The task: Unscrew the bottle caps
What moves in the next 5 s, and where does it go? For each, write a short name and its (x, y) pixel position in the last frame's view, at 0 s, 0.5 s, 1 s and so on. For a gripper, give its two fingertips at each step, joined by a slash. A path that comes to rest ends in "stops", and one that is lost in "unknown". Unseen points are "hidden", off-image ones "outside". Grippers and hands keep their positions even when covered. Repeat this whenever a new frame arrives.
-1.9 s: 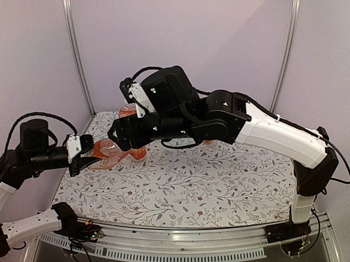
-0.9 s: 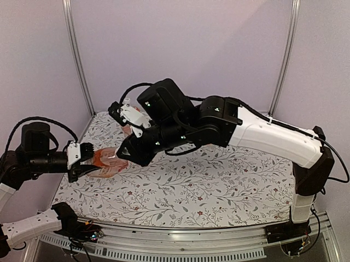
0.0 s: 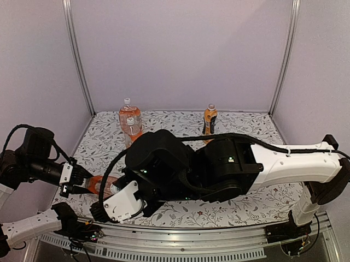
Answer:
clear bottle with orange label: (105, 188) (109, 170) (111, 160) (112, 161) (112, 165) (140, 162) (221, 134) (236, 132) (230, 131) stops
white bottle cap: (116, 187) (169, 194) hidden hidden hidden hidden hidden hidden hidden hidden hidden
robot's left gripper: (101, 182)/(99, 192) (102, 167)/(102, 177) (102, 152)/(104, 161) (104, 155)/(105, 164) (104, 159)/(104, 167) (98, 144)/(104, 173) (82, 147)/(99, 154) (70, 145)/(89, 147) stops
robot's right gripper: (119, 195)/(115, 187) (125, 188)/(125, 152) (132, 155)/(147, 129) (115, 155)/(126, 134) (111, 153)/(114, 147) (129, 149)/(133, 144) (235, 112)/(241, 111) (234, 117)/(239, 117) (231, 114)/(236, 116) (226, 113)/(240, 116) (217, 99)/(234, 101)

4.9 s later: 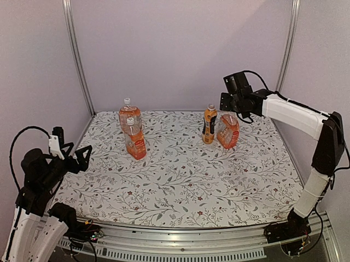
clear bottle with orange label: (135, 140) (135, 140) (135, 140) (135, 141) (135, 143) (137, 141) (122, 146) (112, 152) (111, 150) (106, 137) (105, 131)
white bottle cap: (130, 121) (130, 121) (130, 121) (130, 121) (130, 122) (133, 115) (118, 115) (106, 120) (107, 120) (112, 119) (119, 122)
robot's left gripper: (72, 144)/(91, 147) (74, 144)/(92, 147) (76, 144)/(93, 148) (77, 144)/(94, 149) (79, 144)/(96, 149) (88, 144)/(101, 153) (96, 132)/(95, 161) (104, 146)/(100, 164) (103, 146)/(102, 158) (95, 128)/(98, 139) (94, 127)/(98, 137)
robot's right gripper: (223, 102)/(239, 104) (137, 107)/(157, 103) (132, 142)/(149, 134) (133, 145)/(144, 138) (135, 145)/(141, 140) (140, 147)/(145, 140) (133, 154)/(134, 141) (124, 162)/(125, 148) (122, 165)/(125, 140) (127, 123)/(148, 109) (115, 124)/(132, 118)

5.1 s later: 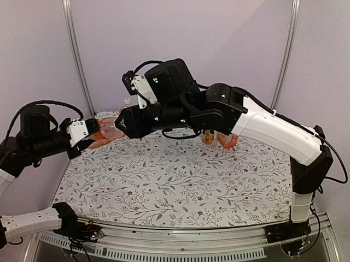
clear bottle with orange label: (105, 132) (106, 133) (107, 162) (108, 188) (109, 169) (110, 149) (110, 145) (110, 149) (111, 172) (112, 178) (112, 162)
white bottle cap: (121, 124) (122, 126) (120, 155) (122, 182) hidden (124, 132) (125, 132) (126, 138) (124, 163) hidden (125, 144)
robot's left gripper: (95, 127)/(99, 138) (96, 128)/(99, 138) (98, 151)/(99, 162) (102, 177)/(99, 188) (105, 161)/(105, 171) (101, 139)/(105, 148) (101, 138)/(104, 148) (101, 140)/(105, 149) (105, 167)/(105, 177) (105, 173)/(104, 184) (104, 152)/(106, 162)
robot's right gripper: (116, 125)/(128, 121) (118, 129)/(124, 127) (118, 157)/(121, 151) (119, 188)/(115, 179) (119, 185)/(119, 148) (122, 130)/(140, 124) (119, 131)/(134, 127) (121, 135)/(127, 133) (123, 171)/(124, 164) (129, 188)/(124, 155) (117, 157)/(133, 135)

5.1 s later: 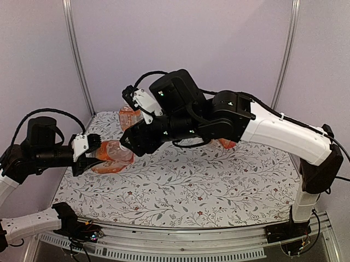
clear bottle with orange label: (112, 156) (111, 155) (110, 162) (109, 173) (108, 184) (108, 186) (111, 178) (113, 167) (112, 166) (111, 175) (111, 186)
white bottle cap: (125, 144) (126, 143) hidden hidden hidden hidden hidden (124, 154) (124, 154) (132, 163) (143, 175)
robot's left gripper: (104, 149)/(106, 159) (104, 148)/(106, 158) (105, 169)/(105, 180) (105, 181)/(102, 192) (103, 181)/(101, 192) (104, 179)/(102, 189) (104, 166)/(104, 177) (105, 158)/(106, 168) (104, 158)/(106, 168) (105, 158)/(106, 168) (106, 179)/(105, 190)
robot's right gripper: (119, 145)/(136, 133) (122, 143)/(128, 141) (122, 179)/(124, 171) (121, 196)/(119, 186) (121, 197)/(118, 188) (125, 198)/(120, 174) (120, 187)/(128, 151) (110, 146)/(134, 130) (122, 154)/(134, 147) (123, 156)/(128, 153) (126, 189)/(127, 181)

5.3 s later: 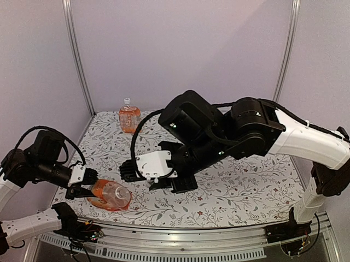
clear bottle with orange label: (110, 194) (109, 181) (107, 152) (107, 153) (110, 156) (113, 164) (114, 169) (117, 173) (185, 157) (249, 146) (253, 138)
robot's left gripper: (104, 186)/(102, 196) (105, 177)/(104, 186) (96, 150)/(101, 155) (97, 153)/(101, 157) (100, 155)/(103, 159) (106, 162)/(106, 168) (107, 165)/(107, 171) (107, 162)/(107, 173) (105, 157)/(107, 172) (104, 156)/(107, 170) (103, 155)/(107, 167)
robot's right gripper: (150, 189)/(147, 181) (153, 177)/(153, 169) (187, 169)/(192, 166) (183, 185)/(187, 182) (172, 186)/(187, 177) (101, 148)/(114, 127) (98, 155)/(103, 147) (102, 156)/(105, 152) (155, 147)/(159, 144) (251, 127)/(257, 126) (256, 122)/(261, 122)

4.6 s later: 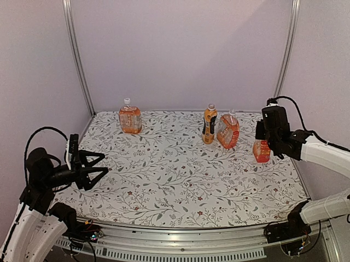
clear bottle with orange label: (261, 144) (251, 137) (246, 133) stops
clear bottle with orange label: (130, 117) (130, 117) (130, 117) (130, 117) (130, 117) (130, 117) (130, 117) (130, 117) (129, 119) (121, 120) (114, 118)
robot's left gripper: (103, 156)/(107, 169) (103, 154)/(107, 167) (102, 154)/(107, 166) (103, 154)/(107, 166) (102, 154)/(107, 166) (100, 116)/(107, 125) (117, 82)/(129, 84) (125, 93)/(136, 96) (129, 100)/(132, 101) (121, 101)/(125, 103) (107, 104)/(111, 107)
robot's right gripper: (262, 124)/(267, 124) (252, 120)/(257, 121) (246, 119)/(258, 122) (243, 119)/(261, 122) (247, 110)/(266, 115) (252, 96)/(268, 102) (248, 107)/(263, 110) (250, 119)/(267, 123) (251, 120)/(268, 125) (250, 119)/(267, 123) (170, 122)/(192, 111)

